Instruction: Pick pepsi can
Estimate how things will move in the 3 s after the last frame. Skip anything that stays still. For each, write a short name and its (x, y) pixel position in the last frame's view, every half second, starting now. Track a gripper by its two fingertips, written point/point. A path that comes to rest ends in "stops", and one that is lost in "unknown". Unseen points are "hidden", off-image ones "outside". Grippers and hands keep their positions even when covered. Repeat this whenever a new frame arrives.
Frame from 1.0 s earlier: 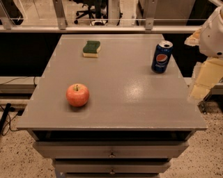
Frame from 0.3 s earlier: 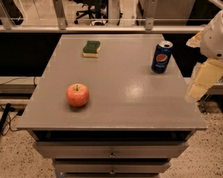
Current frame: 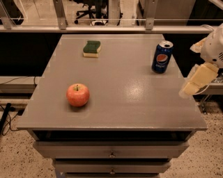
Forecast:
blue Pepsi can: (162, 57) (162, 57) (162, 57) (162, 57) (162, 56) (161, 54) (160, 52)
robot gripper: (182, 95)/(191, 48) (174, 87)/(191, 47) (165, 78)/(187, 44) (158, 71)/(181, 42) (155, 64)/(175, 42) (153, 58)/(170, 42) (152, 51)/(165, 41)

